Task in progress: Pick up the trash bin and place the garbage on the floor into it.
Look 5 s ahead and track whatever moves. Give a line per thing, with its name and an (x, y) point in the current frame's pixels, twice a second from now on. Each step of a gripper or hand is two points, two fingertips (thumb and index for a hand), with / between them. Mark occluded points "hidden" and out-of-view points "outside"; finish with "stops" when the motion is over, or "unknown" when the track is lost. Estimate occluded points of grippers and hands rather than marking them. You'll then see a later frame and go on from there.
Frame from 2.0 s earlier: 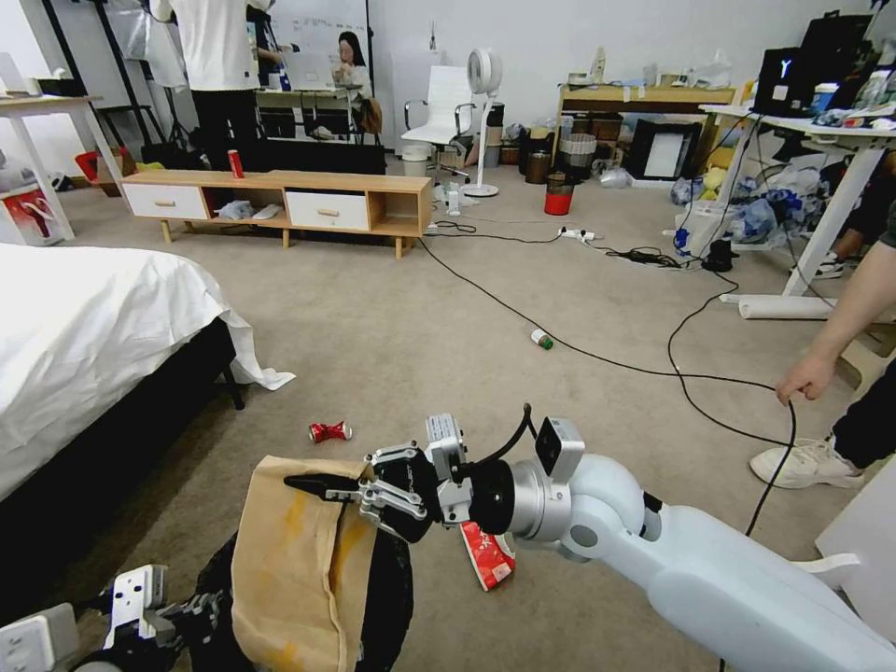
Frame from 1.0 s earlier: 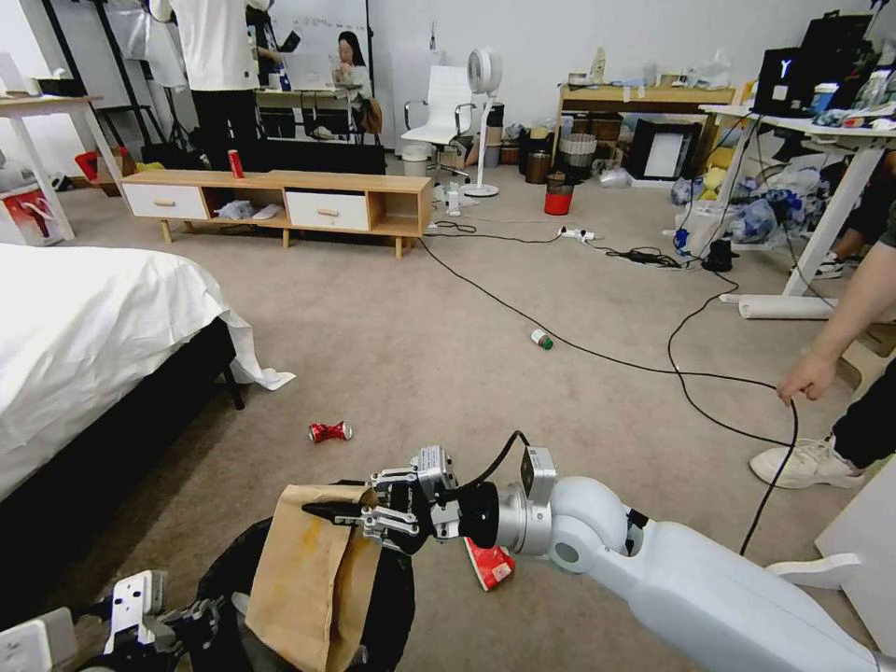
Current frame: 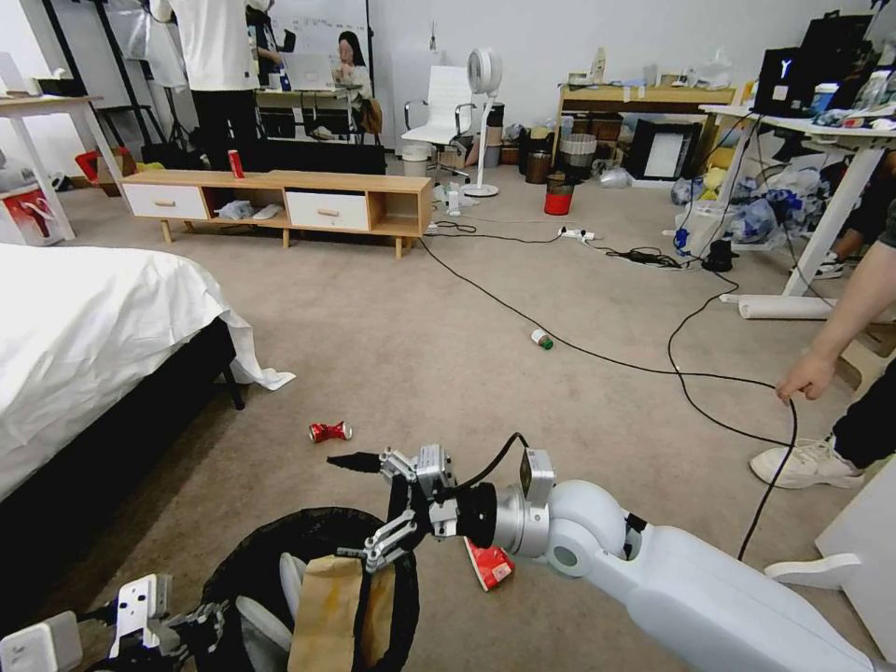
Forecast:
red and white paper package: (487, 553) (487, 553) (487, 553) (487, 553) (487, 553) (487, 553) (487, 553) (487, 553) (485, 554) (488, 549) (503, 506)
human hand: (777, 389)/(785, 403) (777, 391)/(785, 405) (779, 393)/(790, 409) (783, 394)/(798, 413) (786, 396)/(806, 418) (788, 396)/(804, 416) stops
robot's right gripper: (335, 463)/(312, 539) (450, 372)/(411, 401) (478, 413)/(434, 428) (482, 481)/(438, 494) (488, 526)/(444, 535) (522, 538)/(478, 544) (518, 535)/(475, 541) (517, 533)/(475, 538) (498, 548)/(473, 550) (499, 550)/(496, 550) (515, 523)/(514, 523)

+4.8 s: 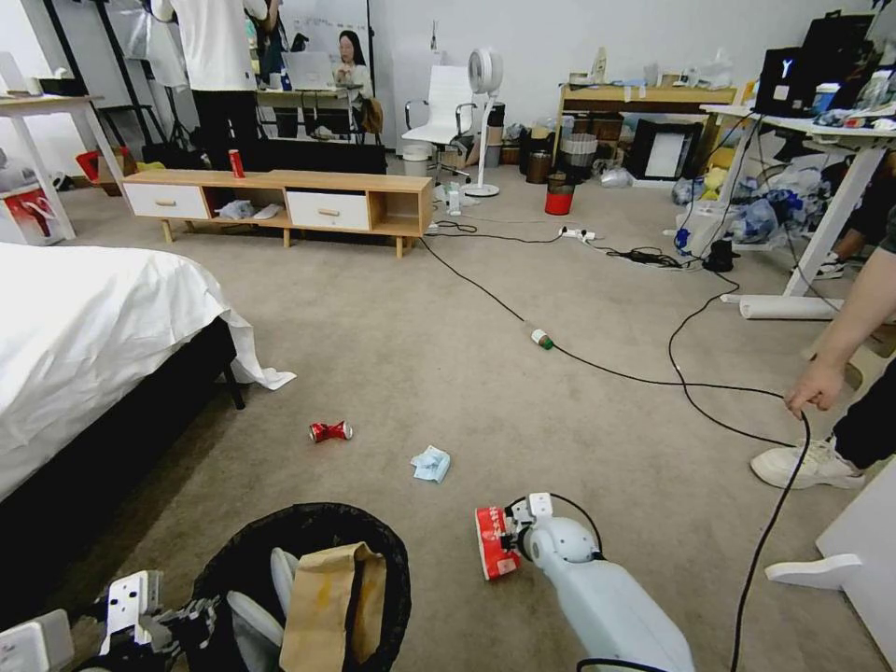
red and white paper package: (498, 542) (510, 452) (441, 346) (293, 385) (305, 466) (316, 547) (304, 583) (317, 611) (333, 624) (337, 622) (340, 612)
robot's left gripper: (217, 595)/(221, 593) (219, 595)/(222, 593) (218, 596)/(222, 595) (216, 596)/(220, 595) (214, 595)/(217, 594) (215, 593)/(218, 592) (222, 599)/(225, 597) (221, 606)/(224, 604) (218, 613)/(221, 612) (220, 612)/(224, 611) (219, 593)/(223, 592)
robot's right gripper: (506, 540)/(506, 540) (520, 455)/(520, 455) (441, 346)/(441, 346) (309, 400)/(309, 401) (318, 490)/(318, 490) (344, 526)/(344, 526) (332, 564)/(332, 564) (330, 567)/(333, 580) (337, 541)/(350, 603) (331, 490)/(344, 584) (526, 333)/(473, 351)

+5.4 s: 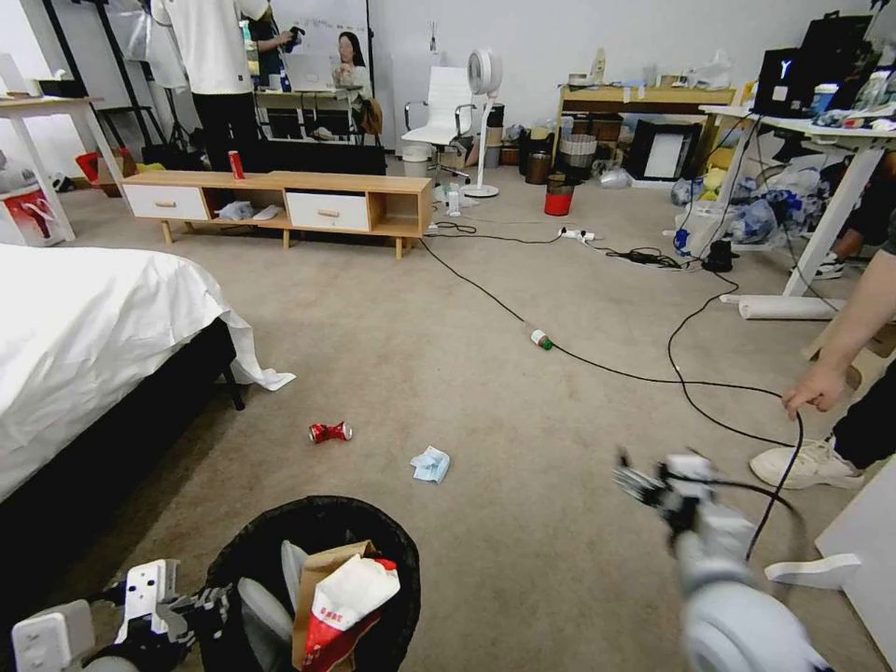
black-lined trash bin: (311, 596) (315, 592) (317, 598) (318, 603) (319, 608) (319, 608) (318, 609) (308, 608) (295, 608) (282, 610) (279, 612)
brown paper bag: (335, 608) (337, 605) (339, 611) (341, 618) (343, 623) (343, 623) (341, 624) (330, 624) (316, 624) (303, 626) (298, 629)
red and white paper package: (349, 606) (351, 603) (354, 609) (356, 615) (358, 620) (358, 620) (357, 621) (346, 621) (333, 621) (322, 624) (318, 626)
light blue tissue: (430, 465) (430, 465) (430, 465) (430, 465) (430, 467) (431, 478) (431, 500) (431, 519) (430, 533) stops
long black cable: (718, 384) (718, 384) (719, 385) (719, 387) (721, 390) (730, 401) (746, 417) (756, 414) (761, 405) (750, 392) (748, 381)
human hand: (783, 399)/(792, 419) (784, 398)/(792, 419) (785, 398)/(793, 417) (785, 399)/(794, 416) (789, 402)/(799, 418) (807, 418)/(818, 434) (827, 440)/(845, 464) (843, 436)/(865, 471) (852, 428)/(875, 469) (843, 429)/(858, 456) (839, 425)/(860, 450)
robot's left gripper: (228, 581)/(231, 580) (233, 573)/(236, 572) (234, 582)/(237, 581) (237, 591)/(241, 590) (240, 592)/(243, 591) (239, 592)/(242, 592) (240, 592)/(244, 592) (226, 595)/(229, 594) (216, 591)/(220, 590) (202, 595)/(206, 594) (198, 595)/(202, 594)
robot's right gripper: (679, 446)/(610, 444) (789, 516)/(704, 503) (764, 537)/(683, 534) (749, 556)/(670, 551) (746, 559)/(668, 554) (743, 559)/(666, 554) stops

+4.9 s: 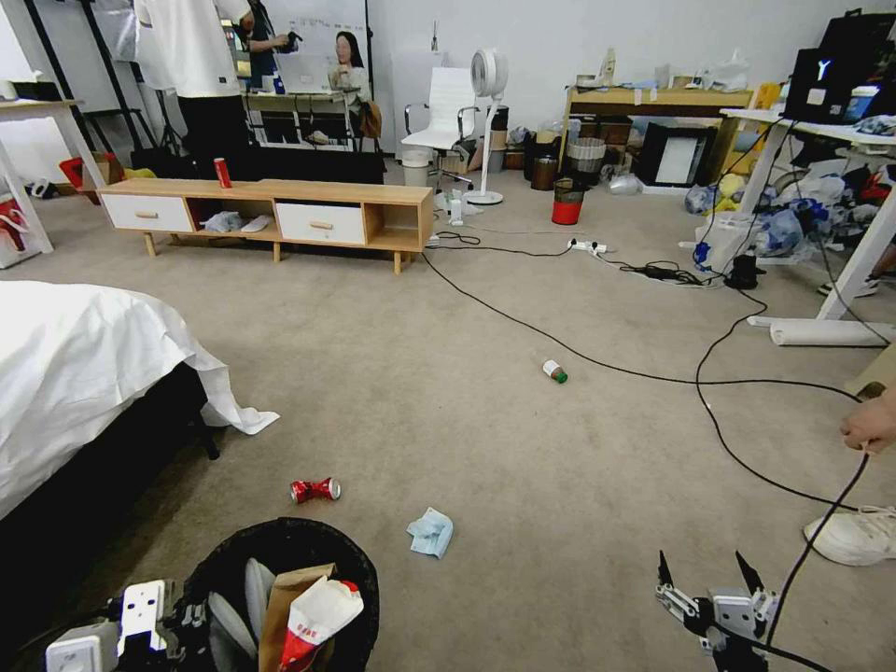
red and white paper package: (318, 626) (319, 626) (324, 627) (327, 627) (328, 627) (331, 626) (332, 623) stops
light blue tissue: (430, 533) (430, 533) (446, 532) (479, 536) (525, 543) (543, 546) (543, 546) (545, 555) (548, 571) (552, 587) (555, 599)
long black cable: (749, 381) (746, 379) (761, 401) (758, 410) (741, 409) stops
human hand: (841, 427)/(862, 452) (832, 419)/(848, 440) (873, 438)/(880, 457) outside outside outside outside outside outside outside outside

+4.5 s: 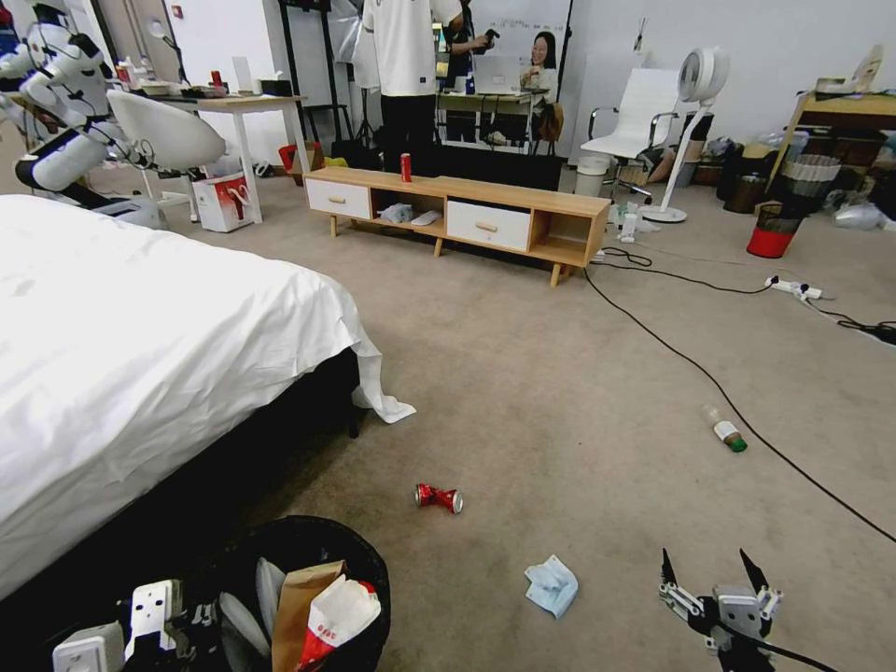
light blue tissue: (552, 587) (555, 599) (558, 611) (560, 620) stops
robot's right gripper: (744, 559)/(666, 556) (743, 559)/(666, 556) (742, 558)/(665, 555) (724, 557)/(650, 555) (678, 577)/(613, 574) (657, 602)/(597, 597) (610, 608)/(555, 611) (593, 615)/(541, 620) (593, 606)/(543, 609) (592, 601)/(542, 604) (589, 609)/(540, 613)

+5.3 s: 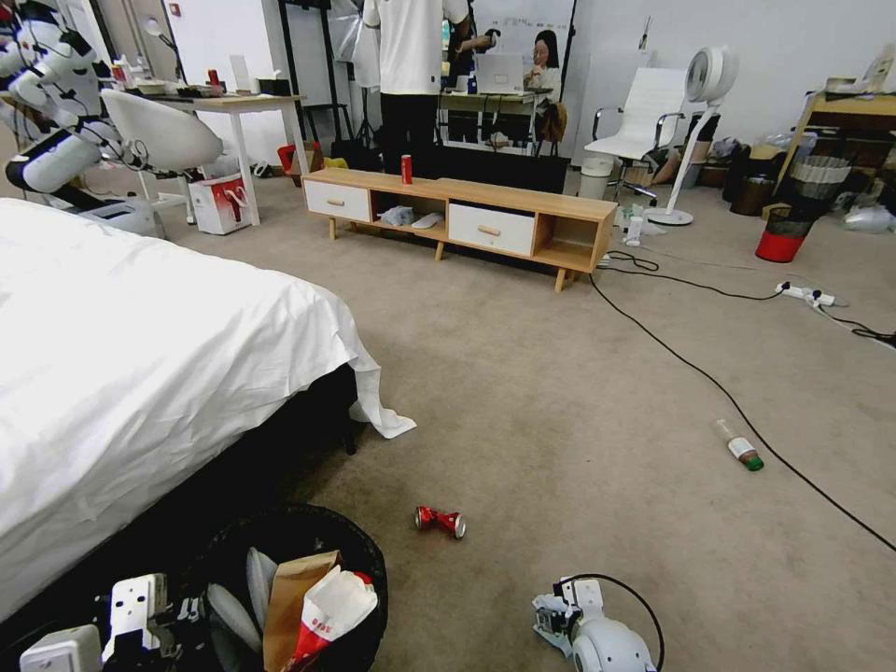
black-lined trash bin: (284, 601) (284, 601) (287, 601) (295, 601) (303, 599) (311, 596) (318, 596) stops
brown paper bag: (302, 616) (302, 616) (305, 617) (312, 617) (323, 612) (334, 608) (341, 606) (343, 610) stops
red and white paper package: (333, 613) (333, 613) (335, 614) (342, 614) (351, 609) (359, 604) (365, 602) (368, 605) stops
light blue tissue: (560, 620) (565, 624) (576, 610) (563, 572) (503, 528) (443, 484) (388, 474) (340, 516) (316, 529) (348, 529) (372, 529)
robot's left gripper: (198, 587)/(201, 586) (198, 586)/(201, 585) (199, 586)/(202, 585) (210, 590)/(214, 589) (228, 586)/(232, 585) (232, 583)/(235, 582) (232, 584)/(235, 583) (237, 587)/(241, 586) stops
robot's right gripper: (586, 610)/(543, 613) (576, 612)/(561, 613) (573, 612)/(572, 612) (586, 531)/(586, 531) (539, 412)/(539, 412) (475, 420)/(475, 421) (366, 453)/(365, 453) (327, 505)/(326, 505) (334, 504)/(313, 537) (362, 490)/(320, 556) (376, 499)/(334, 566)

